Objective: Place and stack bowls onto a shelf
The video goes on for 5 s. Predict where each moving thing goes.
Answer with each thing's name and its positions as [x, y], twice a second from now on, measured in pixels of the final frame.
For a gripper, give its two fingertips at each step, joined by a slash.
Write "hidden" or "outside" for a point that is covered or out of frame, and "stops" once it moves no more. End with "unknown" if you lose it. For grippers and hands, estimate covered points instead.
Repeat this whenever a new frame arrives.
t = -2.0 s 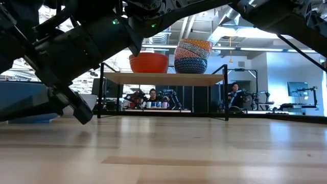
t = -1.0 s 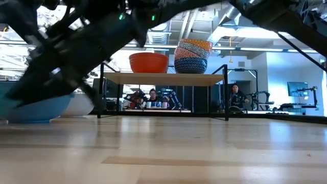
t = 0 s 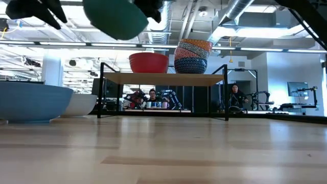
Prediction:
green bowl: [115, 15] [144, 34] [150, 40] [151, 42] [150, 58] [149, 58] [147, 56] stops
robot's left gripper: [62, 28]/[67, 23] [69, 31]/[75, 27] [76, 37]/[83, 33] [82, 36]/[89, 32] [83, 37]/[90, 33] [83, 37]/[90, 33] [82, 38]/[89, 33] [75, 39]/[82, 35] [65, 38]/[71, 34] [50, 34]/[53, 30] [41, 38]/[43, 33]
robot's right gripper: [128, 24]/[128, 24] [154, 34]/[154, 34] [162, 41]/[162, 41] [158, 42]/[159, 42] [157, 40]/[158, 41] [154, 44]/[157, 46] [151, 53]/[153, 54] [147, 37]/[149, 39] outside/[129, 6] [109, 3]/[115, 11] [106, 40]/[112, 47]

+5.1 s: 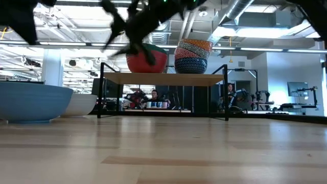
blue bowl: [29, 102] [28, 102] [27, 101] [37, 97] [39, 92] [54, 89] [83, 79] [112, 43] [136, 11] [149, 22] [153, 32]
robot's left gripper: [35, 44]/[36, 40] [17, 55]/[19, 52] [16, 56]/[19, 53] [17, 56]/[19, 53] [18, 56]/[21, 53] [23, 55]/[26, 53] [51, 47]/[53, 42] [76, 29]/[78, 22] outside outside [116, 14]/[122, 10]
robot's right gripper: [101, 49]/[108, 56] [63, 75]/[77, 90] [65, 92]/[84, 107] [74, 103]/[91, 114] [76, 106]/[77, 107] [86, 104]/[87, 104] [114, 85]/[115, 85] [135, 42]/[135, 42] [153, 8]/[153, 8] [163, 16]/[163, 16] [165, 32]/[165, 33]

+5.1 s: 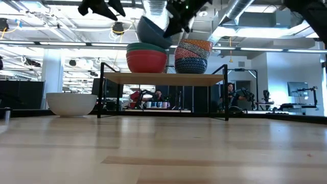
blue bowl: [154, 34] [150, 36] [150, 42] [149, 47] [149, 52] stops
robot's left gripper: [118, 19]/[125, 15] [121, 24]/[127, 21] [120, 25]/[127, 22] [112, 32]/[119, 29] [108, 34]/[115, 32] [106, 36]/[113, 34] [106, 37]/[113, 34] [105, 38]/[112, 36] [97, 39]/[105, 36] [84, 34]/[90, 29] [65, 12]/[66, 5]
robot's right gripper: [163, 36]/[164, 36] [158, 39]/[159, 39] [155, 34]/[158, 37] [147, 43]/[149, 46] [144, 28]/[146, 32] [140, 36]/[141, 38] [141, 41]/[142, 43] [143, 46]/[144, 47] [139, 27]/[139, 29] outside outside

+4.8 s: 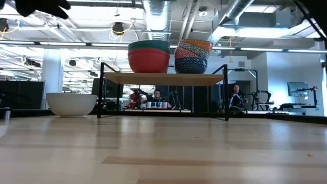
robot's left gripper: [71, 17]/[73, 9] [66, 10]/[67, 3] [68, 4]/outside outside outside outside outside outside [69, 10]/[72, 2] [65, 21]/[68, 14] [53, 32]/[57, 26]
robot's right gripper: outside [69, 3]/[72, 6] [58, 55]/[62, 56] [53, 70]/[56, 69] [54, 68]/[61, 64] [56, 85]/[62, 79] [60, 85]/[65, 79] [63, 89]/[67, 83] [60, 76]/[66, 71] [69, 92]/[75, 88] [69, 97]/[75, 92]

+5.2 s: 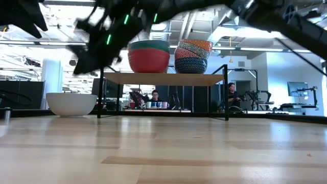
white bowl: [72, 104] [72, 104] [72, 104] [72, 104] [72, 104] [72, 104] [71, 104] [70, 101] [74, 103] [78, 104] [84, 98]
robot's left gripper: [42, 36]/[47, 30] [59, 29]/[64, 22] [54, 32]/[59, 27] [56, 37]/[63, 32] [53, 51]/[62, 49] [58, 69]/[66, 70] [52, 86]/[61, 89] [42, 101]/[52, 104] [47, 95]/[57, 97] [52, 104]/[59, 104] [56, 101]/[56, 101]
robot's right gripper: [76, 78]/[82, 76] [92, 45]/[97, 45] [118, 15]/[123, 17] [104, 2]/[113, 14] [95, 47]/[107, 61] [94, 44]/[103, 58] [104, 48]/[111, 62] [109, 52]/[115, 65] [111, 55]/[117, 68] [115, 58]/[121, 70] [117, 60]/[123, 72]

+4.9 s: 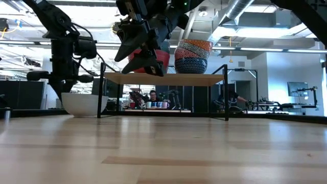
white bowl: [85, 105] [83, 73] [86, 42] [108, 15] [134, 1] [146, 0] hidden hidden [155, 23] [153, 38] [155, 39]
robot's left gripper: [58, 103]/[58, 103] [50, 80]/[50, 80] [69, 44]/[69, 44] [97, 21]/[97, 21] outside outside outside outside outside outside outside
robot's right gripper: [117, 60]/[124, 72] [110, 55]/[116, 67] [106, 34]/[111, 45] outside outside outside outside outside [160, 29]/[160, 30] [157, 42]/[158, 42] [156, 41]/[156, 41]

